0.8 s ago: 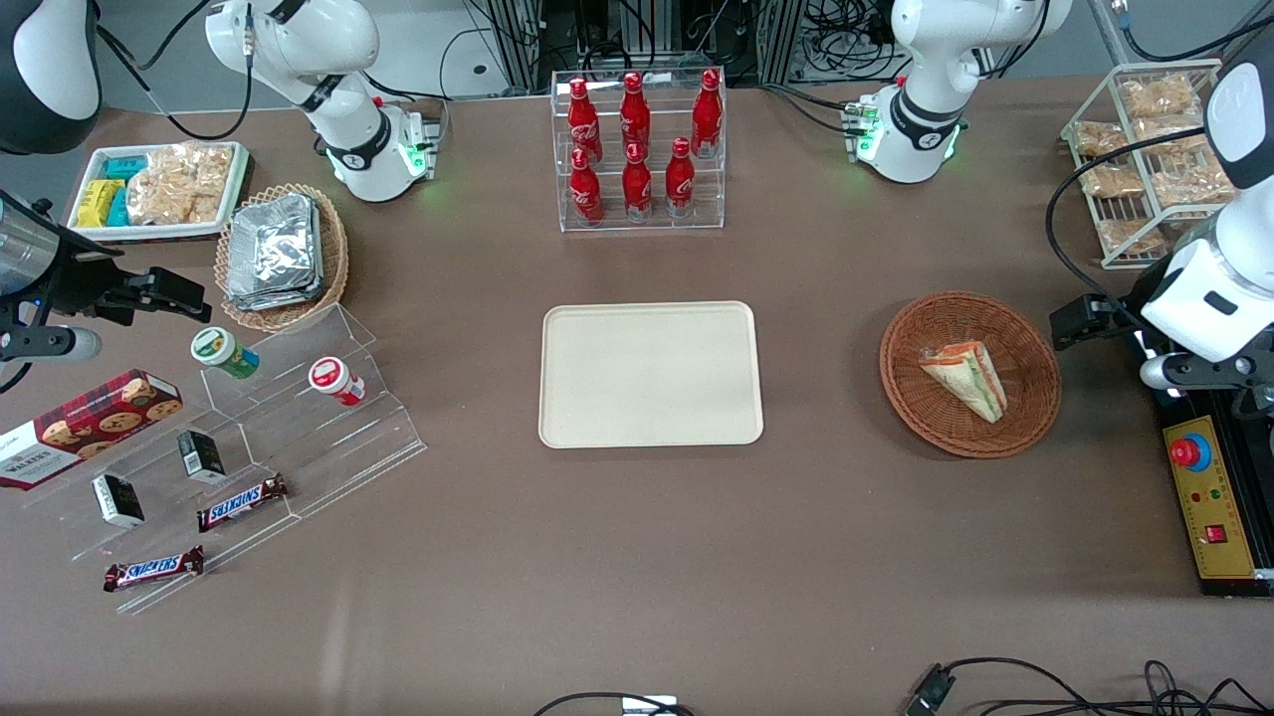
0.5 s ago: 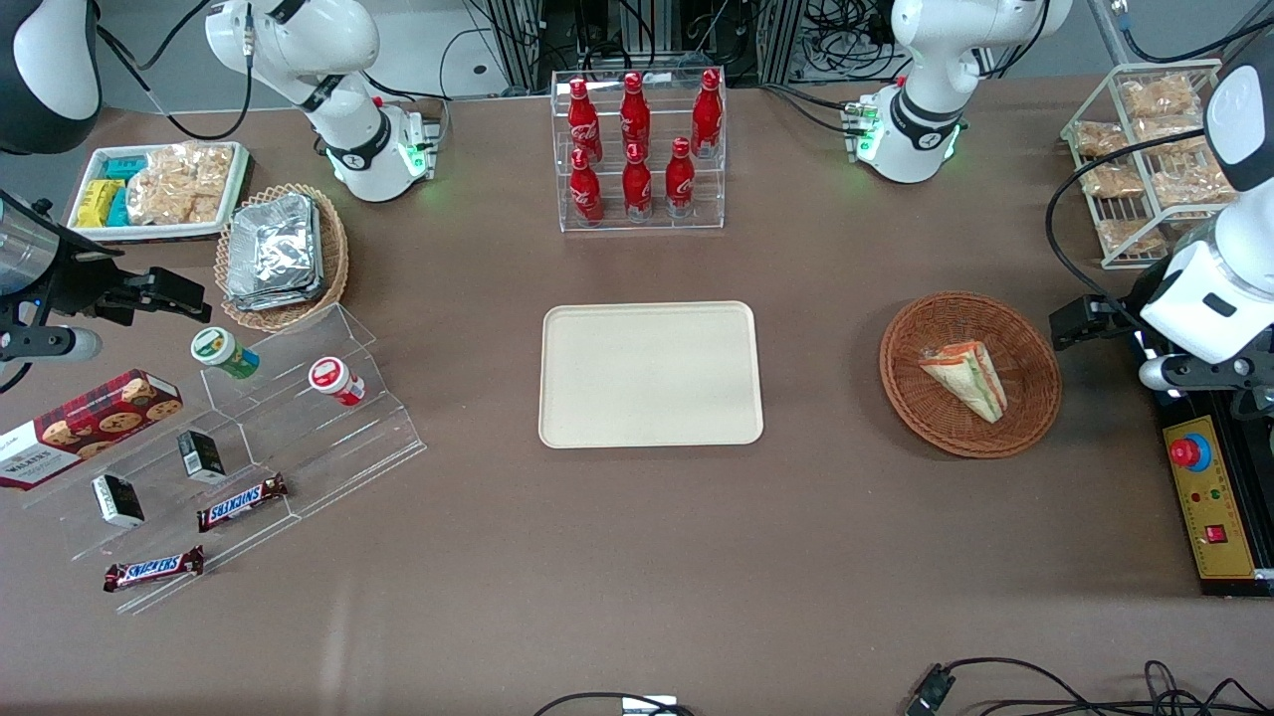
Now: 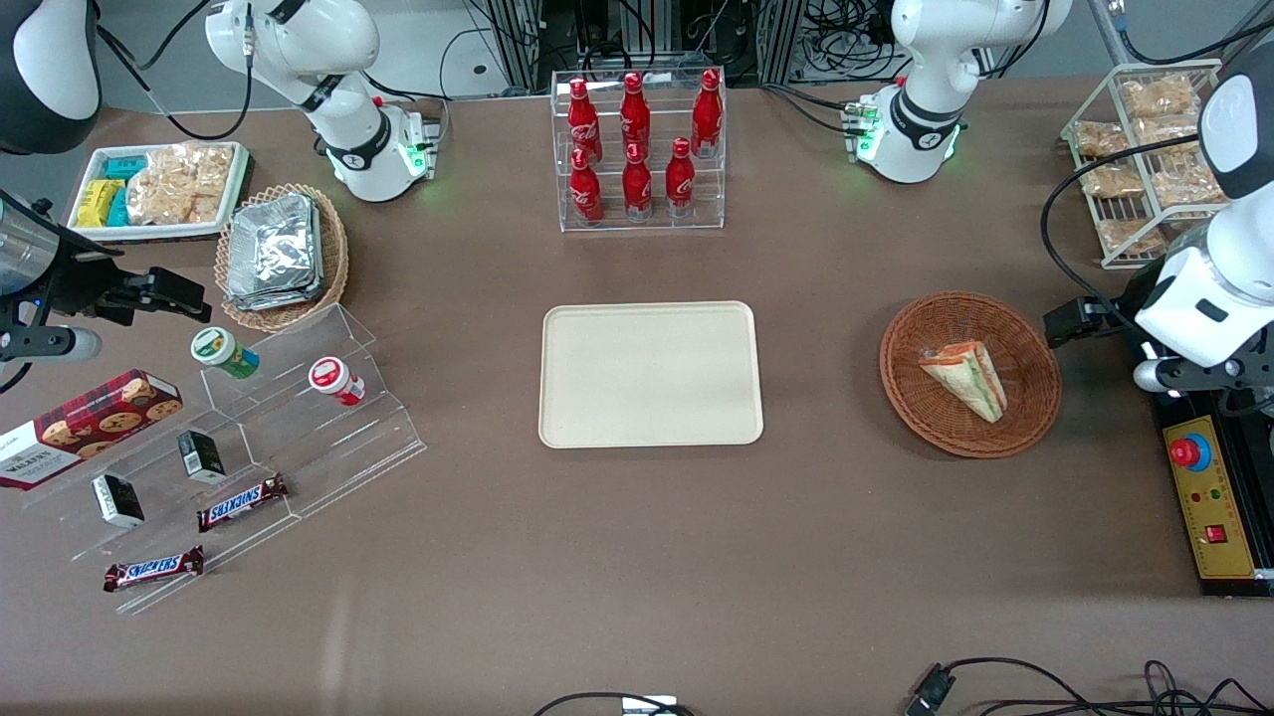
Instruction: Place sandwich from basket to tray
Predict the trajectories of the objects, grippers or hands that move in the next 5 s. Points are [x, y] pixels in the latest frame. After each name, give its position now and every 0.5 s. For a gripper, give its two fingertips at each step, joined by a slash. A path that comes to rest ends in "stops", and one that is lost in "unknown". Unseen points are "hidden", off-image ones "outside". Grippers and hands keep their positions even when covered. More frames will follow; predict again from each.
wrapped triangular sandwich: [967, 378] [967, 378] [967, 378] [967, 378] [967, 378] [967, 378] [977, 373] [924, 384] hidden hidden hidden
gripper: [1054, 341]/[1133, 336] [1046, 341]/[1102, 317] [990, 373]/[1033, 341] [953, 385]/[992, 350] [958, 377]/[997, 343] [954, 379]/[986, 346] [968, 373]/[981, 358] [949, 372]/[959, 365] [777, 389]/[788, 385] [720, 365]/[730, 364] [702, 362]/[735, 358]

